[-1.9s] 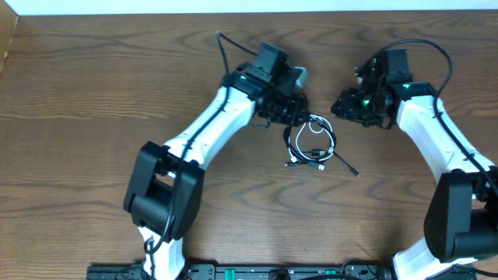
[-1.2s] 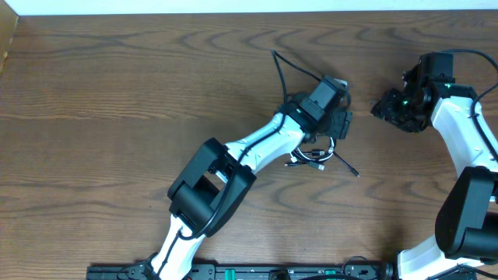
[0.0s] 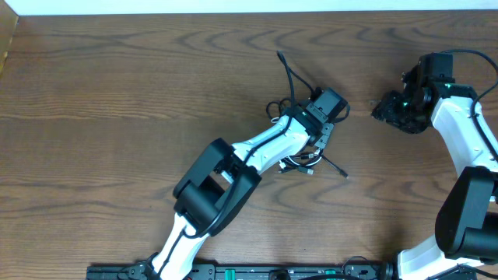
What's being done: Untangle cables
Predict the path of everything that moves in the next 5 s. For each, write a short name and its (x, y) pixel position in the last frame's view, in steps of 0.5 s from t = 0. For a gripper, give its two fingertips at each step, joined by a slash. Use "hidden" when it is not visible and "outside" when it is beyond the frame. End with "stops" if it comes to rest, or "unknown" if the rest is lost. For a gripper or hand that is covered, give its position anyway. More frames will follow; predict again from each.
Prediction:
white cable: (299, 145) (299, 145) (303, 135) (302, 115) (300, 95) (295, 100) (290, 106) (285, 111) (281, 117) (278, 114) (278, 112)
short black cable: (294, 137) (294, 137) (301, 131) (297, 114) (293, 97) (288, 101) (284, 105) (279, 109) (271, 114) stops
long black cable: (303, 145) (303, 145) (305, 132) (301, 114) (296, 95) (293, 100) (289, 104) (285, 109) (278, 117) stops
robot's left gripper: (305, 125)/(323, 133) (314, 134)/(330, 144) (322, 139)/(325, 140) (328, 110)/(329, 111) (300, 93)/(300, 93) (300, 94)/(301, 94) (293, 97)/(294, 97) (292, 97)/(293, 97) (291, 96)/(292, 96) (283, 97)/(284, 97) (279, 96)/(280, 96)
robot's right gripper: (374, 112)/(391, 120) (374, 112)/(391, 120) (374, 113)/(391, 120) (359, 104)/(374, 109) (338, 84)/(345, 87) (307, 84)/(314, 85) (299, 83)/(308, 87) (302, 94)/(306, 96) (301, 103)/(302, 104) (293, 106)/(299, 109) (286, 101)/(294, 104)

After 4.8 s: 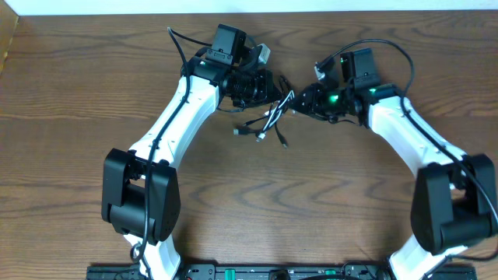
white cable: (277, 111) (279, 114) (280, 117) (276, 116) (269, 116) (270, 117) (284, 108) (298, 101) (305, 99) (313, 97) (300, 92)
short black cable: (268, 114) (270, 115) (271, 117) (267, 115) (261, 114) (263, 114) (280, 103) (295, 95) (301, 96) (307, 96) (292, 93)
long black cable: (277, 114) (279, 114) (280, 115) (275, 113) (268, 110) (269, 109) (286, 97) (302, 92) (309, 94) (315, 96) (306, 94)
robot's left gripper: (280, 96)/(281, 96) (275, 108)/(276, 107) (273, 119)/(274, 118) (272, 118)/(273, 118) (271, 118)/(272, 118) (271, 118)/(272, 118) (270, 117)/(272, 117) (291, 108)/(304, 113) (289, 107)/(303, 113) (301, 96)/(317, 104) (313, 109)/(314, 109)
robot's right gripper: (289, 104)/(294, 107) (293, 96)/(302, 101) (289, 104)/(299, 109) (289, 113)/(296, 116) (282, 109)/(290, 112) (281, 114)/(283, 114) (297, 102)/(297, 102) (300, 98)/(300, 98) (322, 86)/(322, 86) stops

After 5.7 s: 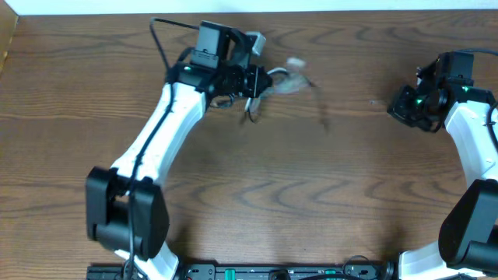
white cable: (274, 84) (272, 70) (271, 72) (272, 75) (272, 80) (279, 88) (297, 108) (284, 124) (263, 129) (264, 130) (257, 132)
short black cable: (263, 87) (257, 82) (254, 84) (255, 88) (253, 85) (258, 91) (259, 108) (256, 125) (251, 134) (245, 134) (240, 131)
long black cable: (286, 90) (282, 80) (271, 81) (273, 87) (274, 95) (281, 104) (287, 120) (276, 131) (265, 134) stops
robot's left gripper: (270, 81)/(271, 81) (258, 63)/(259, 63) (266, 67)/(267, 67) (278, 75)/(279, 75) (256, 68)/(257, 68) (231, 67)/(232, 67) (204, 74)/(204, 74) (231, 86)/(233, 86) (230, 96)/(249, 97) (251, 128)/(270, 129) (257, 131)/(258, 131)
robot's right gripper: (391, 110)/(391, 110) (364, 95)/(383, 100) (289, 85)/(309, 78) (276, 64)/(306, 73) (304, 78)/(333, 93) (313, 103)/(339, 110) (350, 111)/(371, 116) (337, 106)/(337, 106) (333, 97)/(349, 98) stops

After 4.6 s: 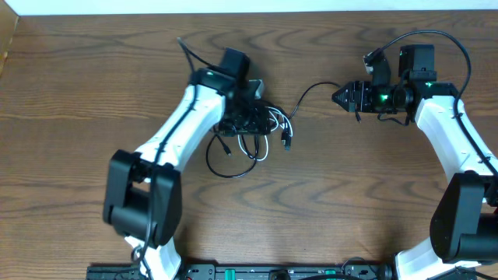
white cable: (265, 130) (257, 131) (260, 125) (259, 127) (260, 132) (259, 132) (255, 128) stops
short black cable: (244, 134) (242, 126) (249, 107) (248, 99) (240, 91) (206, 84) (163, 83) (168, 110) (191, 137) (167, 149) (152, 148)
long black cable: (266, 135) (265, 135) (267, 133) (260, 136) (257, 141) (255, 142) stops
robot's left gripper: (249, 132)/(269, 133) (259, 116)/(260, 116) (255, 66)/(256, 67) (260, 28)/(261, 28) (256, 14)/(258, 14) outside outside (163, 51)/(164, 51) (193, 85)/(194, 85) (147, 95)/(148, 95) (134, 90)/(135, 90)
robot's right gripper: (333, 97)/(352, 98) (329, 97)/(347, 99) (296, 90)/(313, 87) (275, 101)/(293, 102) (262, 115)/(281, 118) (261, 125)/(279, 129) (264, 122)/(283, 127) (267, 121)/(287, 126) (267, 121)/(287, 126) (267, 122)/(287, 126) (269, 129)/(295, 129)

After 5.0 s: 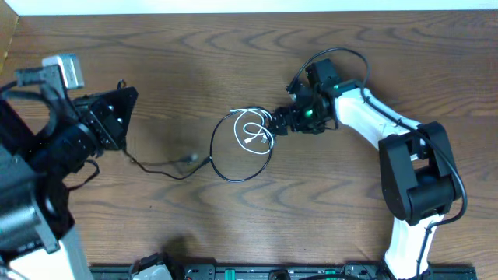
short black cable: (152, 148) (170, 126) (191, 117) (204, 126) (216, 123) (304, 91) (397, 58) (441, 48) (454, 52) stops
long black cable: (252, 140) (268, 130) stops
robot's left gripper: (134, 90)/(135, 90) (185, 69)/(185, 70) (207, 69)/(208, 70) (239, 83)/(239, 84) (239, 76)/(242, 79) (215, 70)/(230, 72) (194, 72)/(214, 71) (192, 72)/(212, 71) (193, 75)/(213, 73) (193, 76)/(213, 74) (237, 103)/(257, 101)
robot's right gripper: (269, 129)/(295, 129) (266, 75)/(289, 55) (231, 92)/(232, 53) (220, 89)/(218, 54) (231, 55)/(231, 55) outside outside outside (496, 21)/outside (463, 43)/(492, 67) (390, 38)/(412, 57)

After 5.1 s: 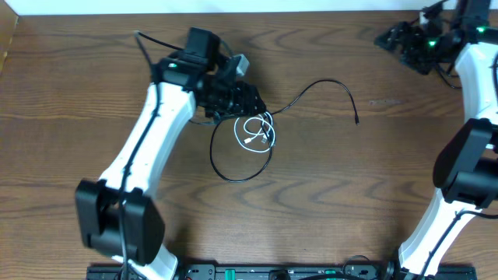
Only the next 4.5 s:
white cable: (254, 129) (254, 129) (259, 133) (264, 135) (265, 131) (265, 92) (256, 88) (247, 85) (239, 82) (258, 62)
long black cable: (268, 130) (268, 130) (269, 130) (271, 131) (271, 131) (280, 114) (271, 109) (261, 104) (252, 100) (259, 95)
robot's left gripper: (245, 111)/(265, 109) (246, 123)/(261, 117) (253, 127)/(266, 129) (265, 127)/(274, 130) (267, 131)/(268, 131) (272, 76)/(274, 77) (264, 44)/(265, 45) (243, 25)/(244, 25) (241, 21)/(242, 21) (192, 8)/(194, 8)
robot's right gripper: (376, 41)/(399, 57) (365, 48)/(391, 62) (366, 54)/(393, 67) (363, 54)/(391, 67) (360, 56)/(388, 69) (343, 58)/(369, 67) (320, 50)/(334, 54) (299, 58)/(314, 54) (281, 74)/(286, 72) (311, 79)/(311, 79)

